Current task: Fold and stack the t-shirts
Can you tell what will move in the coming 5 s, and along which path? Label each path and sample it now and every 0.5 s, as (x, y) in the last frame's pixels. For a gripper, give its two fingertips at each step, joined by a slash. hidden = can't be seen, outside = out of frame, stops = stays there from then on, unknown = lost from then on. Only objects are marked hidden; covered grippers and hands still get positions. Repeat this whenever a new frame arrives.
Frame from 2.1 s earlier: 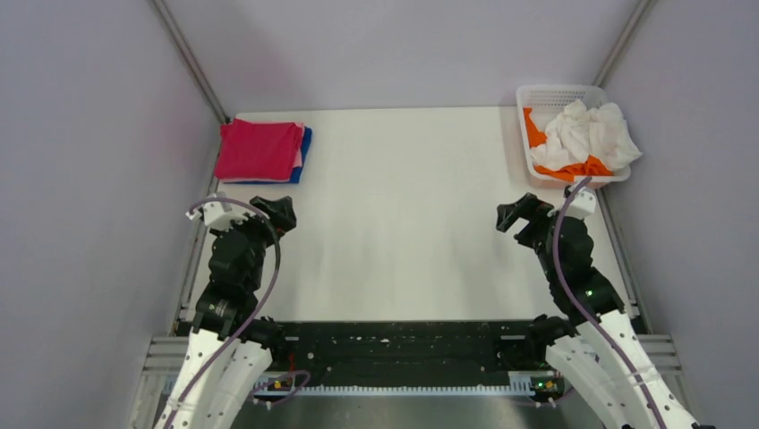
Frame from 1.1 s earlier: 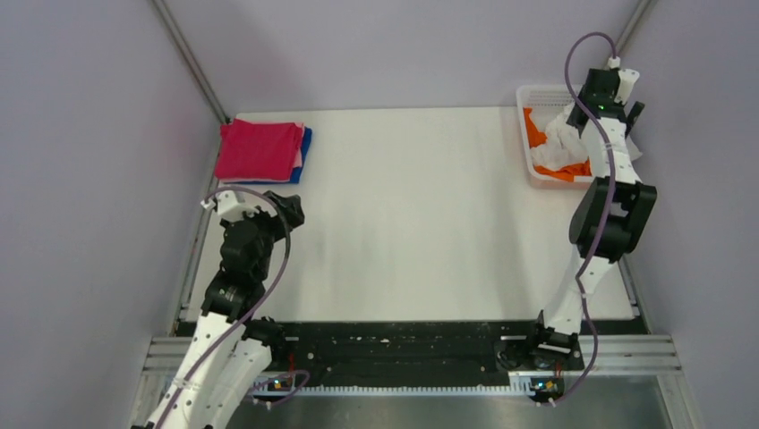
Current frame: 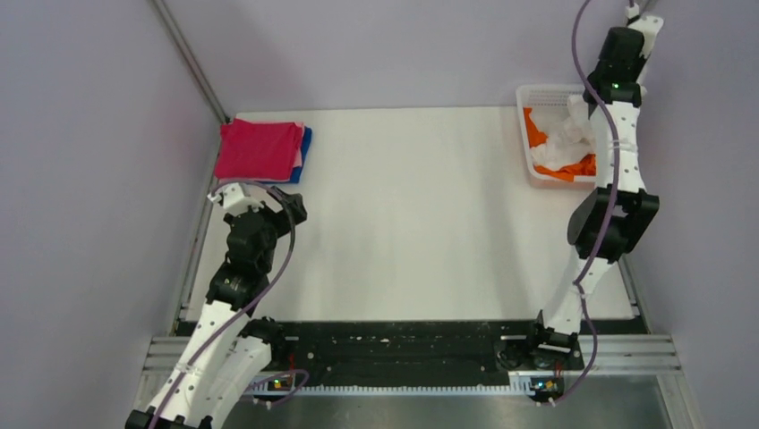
white t-shirt: (582, 132) (469, 97) (396, 156) (418, 212) (425, 218) (425, 218) (422, 219) (410, 219) (400, 206) (395, 194) (398, 223)
robot's left gripper: (269, 211)/(298, 195) (270, 217)/(298, 200) (259, 223)/(286, 203) (287, 224)/(315, 208) (331, 201)/(356, 188) (357, 195)/(376, 185) (372, 193)/(372, 193) (352, 188)/(352, 188) (307, 144)/(307, 144) (249, 149)/(249, 149) (296, 173)/(296, 173)
robot's right gripper: (623, 78)/(624, 79) (477, 9)/(479, 8) (401, 78)/(402, 77) (456, 207)/(492, 207) (462, 203)/(498, 208) (479, 222)/(509, 236) (469, 230)/(493, 242) (473, 227)/(474, 228) (496, 155)/(497, 155) (529, 157)/(529, 157) (485, 170)/(486, 170)

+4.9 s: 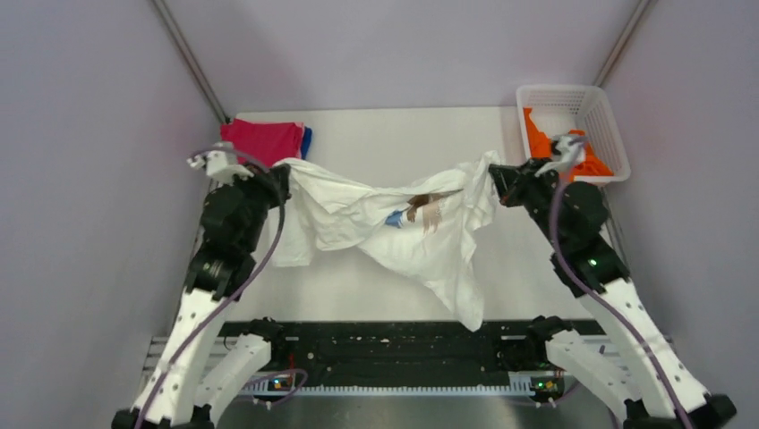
white t-shirt: (398, 225) (397, 211) (401, 190) (401, 190) (401, 190) (401, 190) (400, 193) (400, 194) (396, 194) (368, 192) (386, 209)
robot's left gripper: (287, 165)/(287, 165) (320, 170)/(320, 170) (306, 170)/(333, 155) (272, 227)/(297, 206) (285, 237)/(303, 221) (301, 227)/(305, 224) (305, 238)/(305, 238) (303, 237)/(303, 237) (299, 232)/(299, 232) (243, 164)/(243, 164) (82, 135)/(82, 135)
robot's right gripper: (492, 164)/(493, 164) (475, 160)/(475, 160) (469, 138)/(500, 140) (485, 190)/(517, 203) (488, 208)/(517, 223) (489, 211)/(518, 226) (488, 215)/(516, 231) (487, 231)/(507, 242) (496, 230)/(497, 230) (535, 152)/(536, 152) (652, 112)/(653, 112)

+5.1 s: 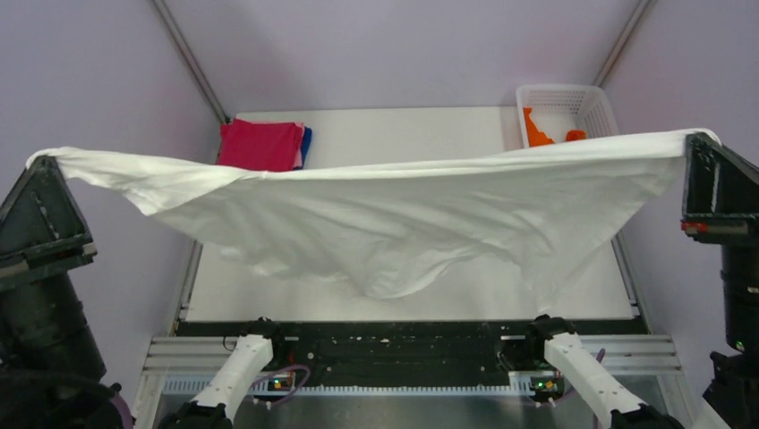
white t-shirt: (391, 213) (374, 247) (393, 243) (404, 241) (404, 241) (404, 241) (404, 240) (404, 240) (404, 239) (404, 238) (408, 228)
robot's left gripper: (41, 151)/(41, 151) (84, 91)/(84, 91) (280, 115)/(280, 115) (301, 129)/(327, 117) (318, 141)/(342, 126) (325, 154)/(347, 138) (333, 144)/(354, 126) (344, 113)/(362, 96) (344, 137)/(372, 127) (322, 205)/(352, 196) (316, 214)/(346, 205)
robot's right gripper: (697, 126)/(698, 126) (669, 121)/(670, 121) (531, 145)/(531, 145) (488, 135)/(518, 145) (477, 165)/(505, 178) (473, 174)/(501, 186) (472, 181)/(500, 193) (474, 181)/(503, 193) (470, 183)/(500, 194) (451, 177)/(479, 186) (448, 144)/(475, 155)

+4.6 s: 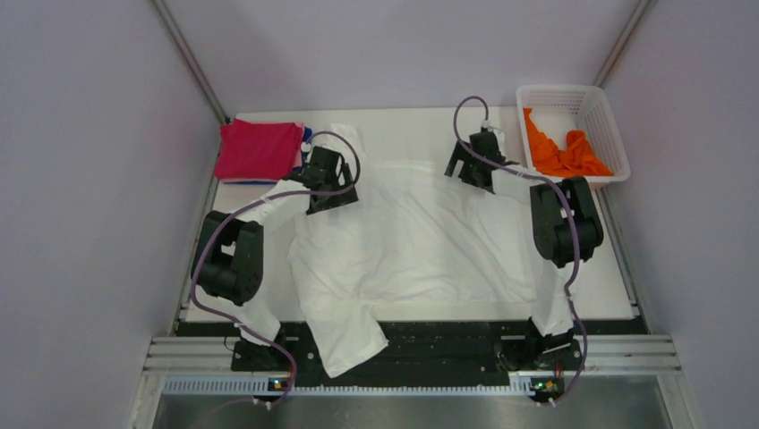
white t-shirt: (404, 238) (409, 225) (408, 222) (406, 219) (404, 216) (404, 216) (404, 216) (405, 215) (405, 214) stops
robot's left gripper: (322, 208)/(352, 199) (315, 215)/(344, 206) (321, 207)/(351, 197) (315, 192)/(341, 178) (313, 181)/(340, 169) (328, 253)/(359, 243) (316, 332)/(341, 331) (332, 340)/(333, 340) (343, 321)/(343, 321) (346, 289)/(346, 289) (332, 270)/(332, 270)
robot's right gripper: (449, 171)/(477, 181) (452, 140)/(478, 151) (466, 145)/(493, 156) (468, 179)/(496, 190) (473, 176)/(502, 188) (502, 204)/(531, 222) (503, 210)/(532, 228) (509, 210)/(536, 232) (515, 252)/(539, 278) (512, 266)/(526, 283) (517, 274)/(517, 274)

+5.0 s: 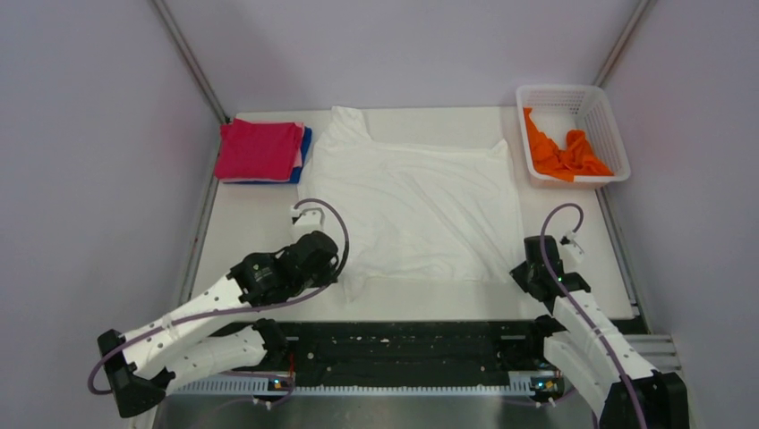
white t-shirt: (406, 209) (406, 205) (406, 197) (407, 190) (407, 188) (407, 187) (407, 187) (405, 218) (404, 230) (404, 234) (404, 236)
robot's left gripper: (332, 269)/(332, 269) (334, 235)/(334, 235) (327, 188)/(327, 188) (332, 169)/(332, 169) (328, 155)/(348, 156) (322, 179)/(351, 174) (328, 216)/(353, 202) (315, 255)/(339, 239) (308, 278)/(332, 260) (332, 247)/(357, 231) (355, 225)/(381, 213)
robot's right gripper: (517, 274)/(517, 274) (517, 252)/(518, 252) (511, 209)/(512, 209) (508, 196)/(509, 197) (509, 191)/(517, 196) (497, 183)/(524, 204) (451, 199)/(477, 214) (463, 234)/(489, 251) (469, 255)/(496, 271) (469, 242)/(498, 256) (478, 235)/(508, 250)

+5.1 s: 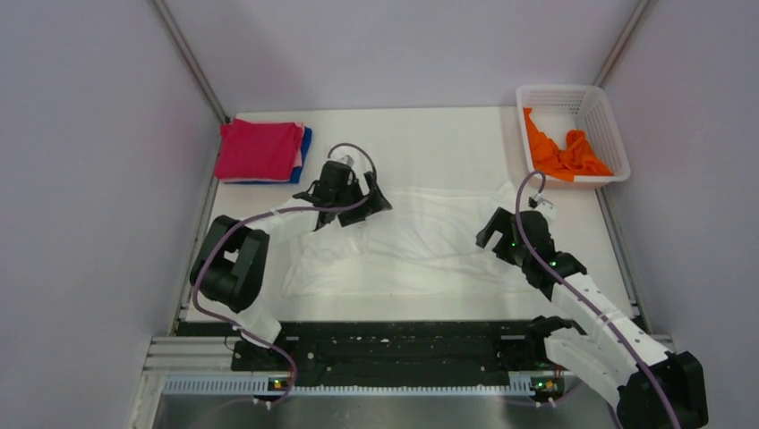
robot's left gripper: (365, 218)/(390, 207) (371, 206)/(398, 199) (351, 233)/(380, 226) (377, 226)/(406, 221) (352, 183)/(384, 177) (319, 131)/(347, 125) (328, 146)/(353, 143) (341, 149)/(341, 149) (336, 146)/(336, 146) (340, 152)/(340, 152) (336, 158)/(336, 158)
robot's right gripper: (479, 235)/(509, 250) (479, 236)/(509, 249) (478, 236)/(509, 249) (480, 236)/(511, 249) (487, 220)/(518, 235) (490, 216)/(523, 230) (488, 216)/(521, 229) (487, 185)/(520, 197) (491, 165)/(516, 172) (497, 180)/(514, 184) (511, 192)/(511, 192)

